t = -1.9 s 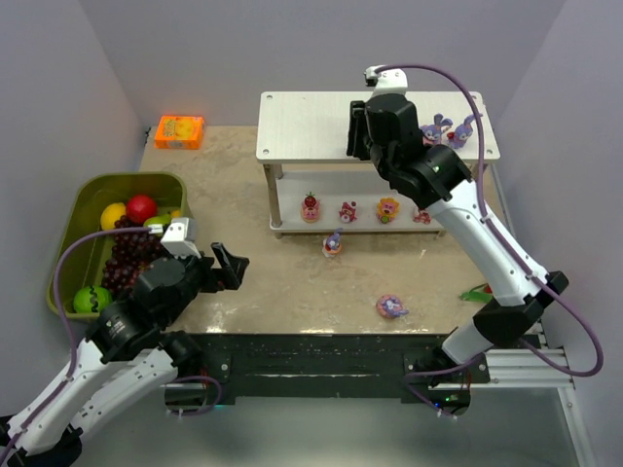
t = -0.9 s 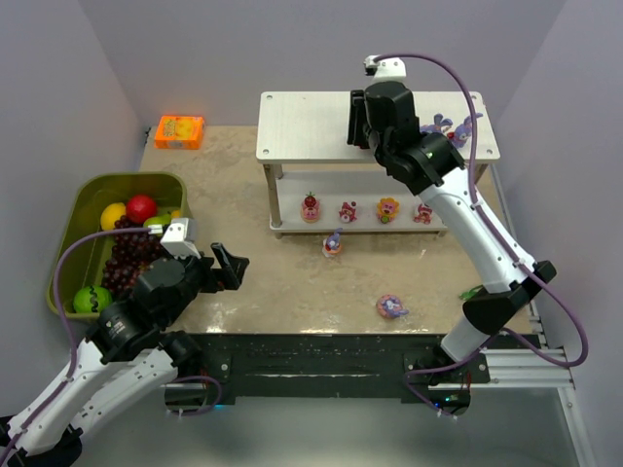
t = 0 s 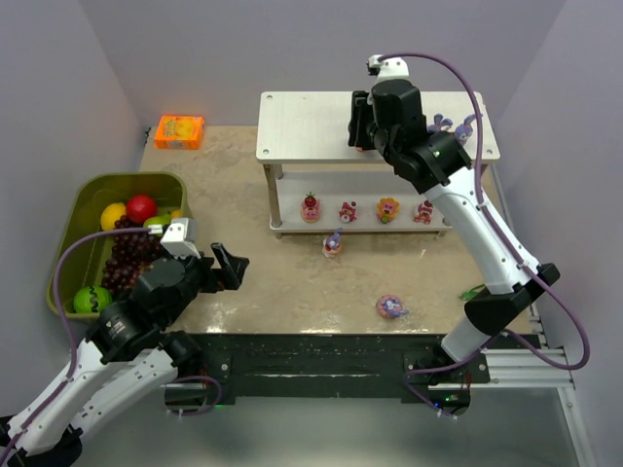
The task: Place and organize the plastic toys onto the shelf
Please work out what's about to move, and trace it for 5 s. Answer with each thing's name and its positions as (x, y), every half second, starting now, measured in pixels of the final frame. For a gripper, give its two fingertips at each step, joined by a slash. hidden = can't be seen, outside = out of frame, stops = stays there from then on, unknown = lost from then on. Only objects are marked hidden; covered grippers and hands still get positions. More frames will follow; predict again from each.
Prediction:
robot's right gripper: (352, 126)/(369, 125) (348, 136)/(375, 134) (349, 135)/(380, 132) (356, 126)/(386, 124) (377, 144)/(380, 143) (367, 153)/(368, 153) (367, 153)/(367, 153) (406, 151)/(407, 151) (412, 148)/(412, 148) (400, 147)/(400, 147) (396, 148)/(396, 148)

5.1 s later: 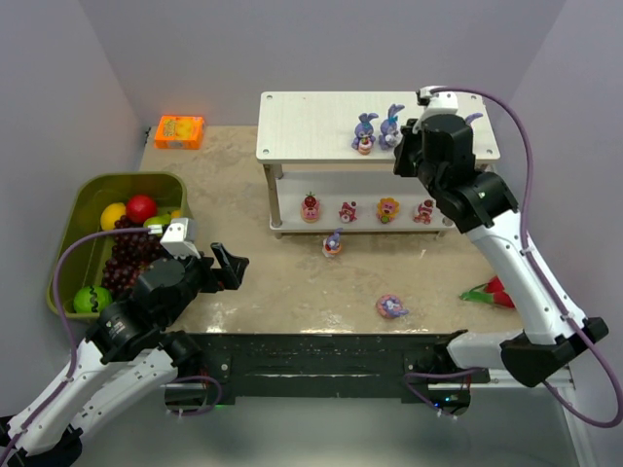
purple bunny toy in orange cup: (332, 243) (332, 243) (332, 243) (332, 243) (332, 243) (332, 243) (332, 243) (332, 243) (331, 247) (329, 267) (328, 275)
robot's left gripper: (214, 259)/(246, 259) (214, 259)/(246, 259) (214, 259)/(247, 259) (214, 259)/(247, 259) (214, 259)/(247, 259) (214, 259)/(247, 259) (214, 259)/(247, 259) (214, 259)/(247, 259) (215, 259)/(247, 259) (249, 269)/(278, 270) (264, 275)/(290, 278)
robot's right gripper: (398, 149)/(399, 149) (408, 160)/(434, 160) (374, 246)/(399, 244) (326, 269)/(351, 258) (331, 259)/(353, 252) (337, 253)/(358, 250) (328, 236)/(343, 234) (331, 239)/(339, 239) (334, 236)/(335, 236) (335, 256)/(336, 256) (321, 267)/(340, 271)

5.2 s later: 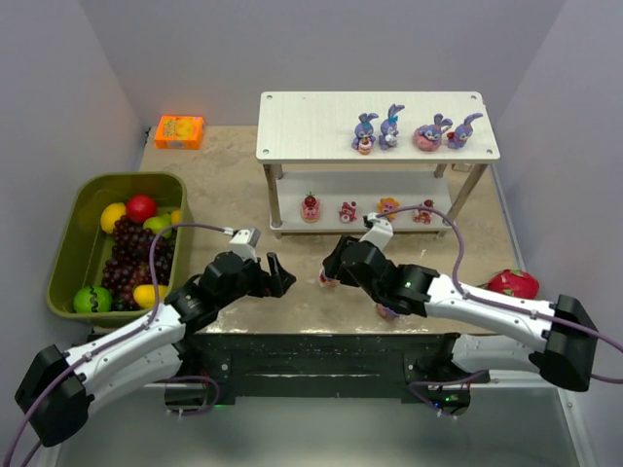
purple bunny toy in orange cup: (328, 274) (329, 272) (328, 272) (325, 269) (321, 265) (317, 262) hidden hidden hidden hidden hidden
robot's left gripper: (268, 274)/(293, 278) (290, 283)/(302, 285) (314, 292)/(315, 292) (326, 286)/(326, 286) (320, 279)/(320, 279) (310, 272)/(312, 271) (299, 260)/(306, 260) (308, 270)/(331, 275) (308, 261)/(335, 260) (300, 264)/(324, 259) (309, 257)/(327, 254)
robot's right gripper: (325, 261)/(342, 265) (359, 255)/(359, 255) (337, 254)/(337, 254) (333, 260)/(333, 260) (332, 273)/(332, 273) (318, 285)/(318, 285) (331, 279)/(331, 279) (347, 281)/(355, 282) (357, 277)/(368, 278) (363, 275)/(375, 276) (364, 275)/(376, 276)

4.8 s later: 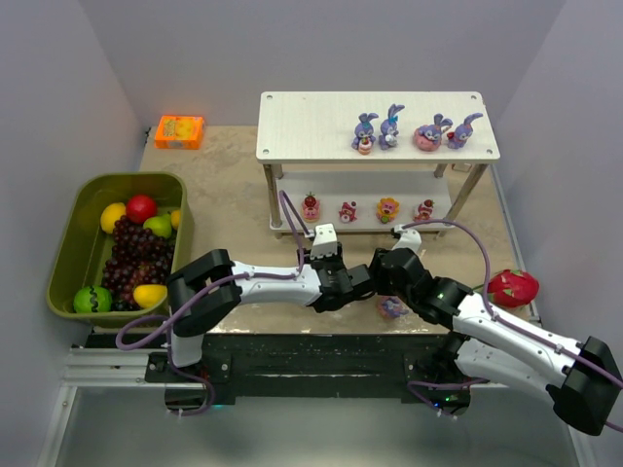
purple bunny toy in orange cup: hidden hidden hidden hidden (338, 257) (337, 256) (337, 256) (337, 254) (335, 229) (330, 168) (331, 142)
robot's left gripper: (306, 259)/(326, 256) (311, 252)/(326, 250) (314, 251)/(320, 251) (321, 258)/(327, 260) (333, 253)/(339, 256) (331, 253)/(338, 256) (331, 254)/(337, 257) (328, 253)/(336, 257) (253, 230)/(283, 240) (227, 257)/(260, 263) (221, 261)/(255, 266)
robot's right gripper: (364, 275)/(376, 276) (365, 274)/(377, 275) (366, 274)/(378, 275) (355, 278)/(374, 276) (335, 287)/(353, 267) (330, 272)/(350, 251) (325, 275)/(344, 252) (323, 271)/(335, 257) (329, 259)/(344, 247) (313, 176)/(334, 168) (309, 146)/(332, 142)

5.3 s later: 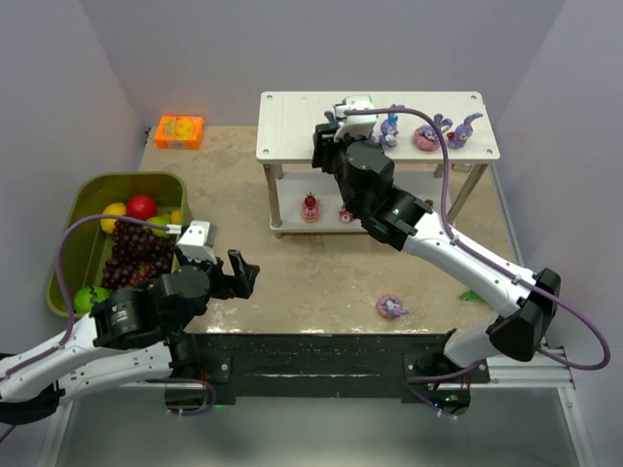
robot's left gripper: (223, 261)/(257, 266) (224, 261)/(259, 266) (223, 261)/(259, 265) (223, 261)/(259, 265) (222, 261)/(258, 265) (222, 265)/(257, 268) (225, 266)/(260, 270) (233, 265)/(268, 270) (343, 282)/(366, 306) (390, 294)/(410, 318) (401, 301)/(408, 307)
robot's right gripper: (317, 134)/(340, 131) (312, 128)/(334, 125) (309, 130)/(333, 126) (303, 134)/(336, 128) (314, 129)/(348, 125) (356, 130)/(392, 130) (397, 110)/(422, 111) (389, 116)/(415, 114) (408, 160)/(439, 156) (423, 176)/(455, 171) (420, 180)/(452, 175)

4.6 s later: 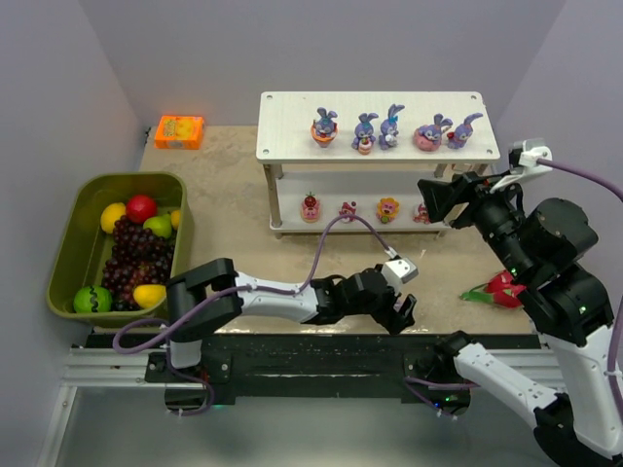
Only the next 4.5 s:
purple bunny toy on pink donut: (391, 307) hidden (349, 301) hidden hidden (257, 294) (259, 294) (267, 294) stops
robot's left gripper: (394, 298)/(413, 320) (402, 300)/(403, 301) (360, 288)/(360, 288) (274, 278)/(274, 278) (263, 280)/(287, 273) (230, 281)/(244, 273) (236, 289)/(238, 289) (253, 298)/(253, 298) (249, 288)/(265, 285) (258, 278)/(285, 283)
robot's right gripper: (420, 178)/(452, 173) (419, 180)/(452, 176) (410, 190)/(440, 183) (369, 236)/(390, 228) (366, 242)/(387, 234) (363, 253)/(381, 247) stops

